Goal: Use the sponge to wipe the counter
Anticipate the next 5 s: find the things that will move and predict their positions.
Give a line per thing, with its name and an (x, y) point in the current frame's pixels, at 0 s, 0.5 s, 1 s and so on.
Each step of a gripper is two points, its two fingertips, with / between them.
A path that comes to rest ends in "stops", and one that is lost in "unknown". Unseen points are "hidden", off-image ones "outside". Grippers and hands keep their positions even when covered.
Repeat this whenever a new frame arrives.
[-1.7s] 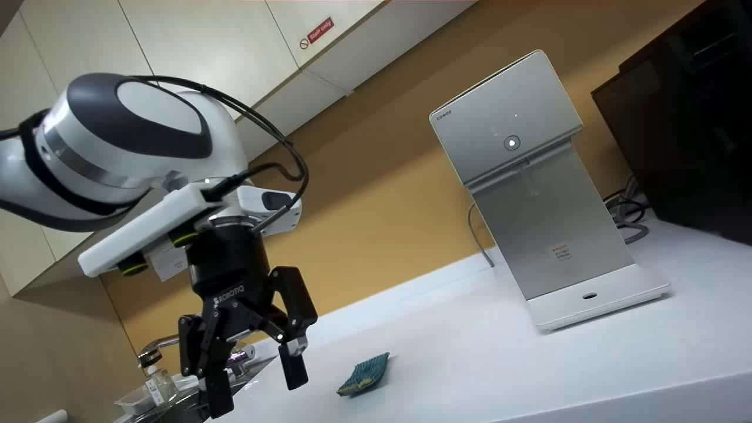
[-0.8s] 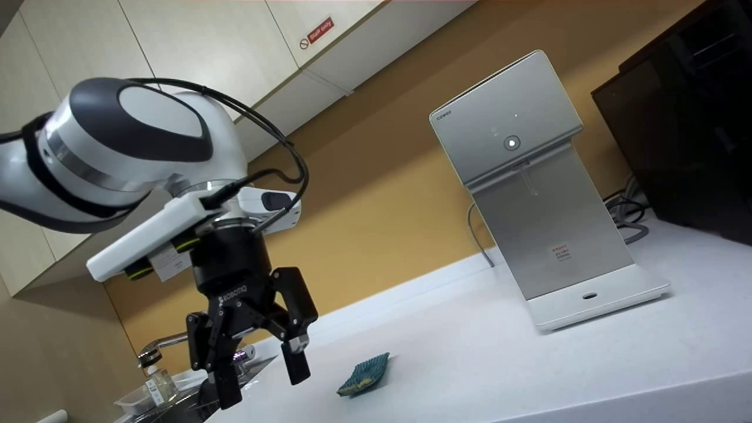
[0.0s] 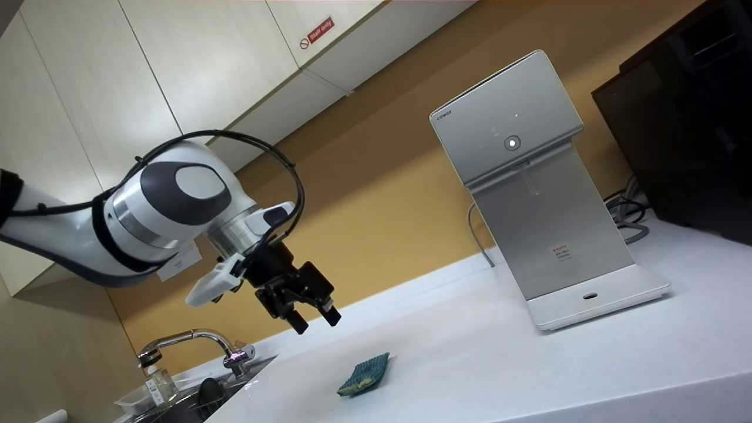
green sponge: (364, 375) (364, 375) (364, 375) (364, 375) (364, 376) (363, 377) (361, 378) (361, 386) (359, 405) (362, 399) (359, 378)
gripper: (336, 322)/(305, 330) (337, 327)/(306, 336) (346, 329)/(313, 342) (371, 332)/(339, 345) (384, 354)/(351, 367) (376, 373)/(356, 380) (370, 376)/(367, 377) (371, 385)/(369, 386) (366, 412)/(363, 412) (371, 402)/(368, 403) (384, 360)/(381, 360)

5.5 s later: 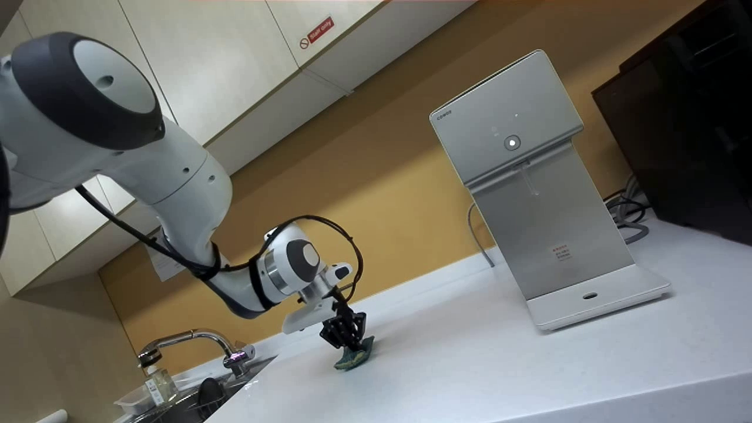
green sponge: (355, 354) (337, 377) (344, 377) (362, 367) (374, 359) (345, 370) (323, 396) (322, 413) (340, 396) (356, 375) (354, 376)
gripper: (363, 355)/(361, 356) (345, 376)/(342, 376) (347, 396)/(344, 396) (389, 379)/(386, 379) (385, 359)/(383, 360) (353, 369)/(351, 370) (331, 399)/(328, 400) (328, 419)/(325, 420) (351, 397)/(349, 398) (369, 373)/(364, 375) (372, 360)/(349, 367)

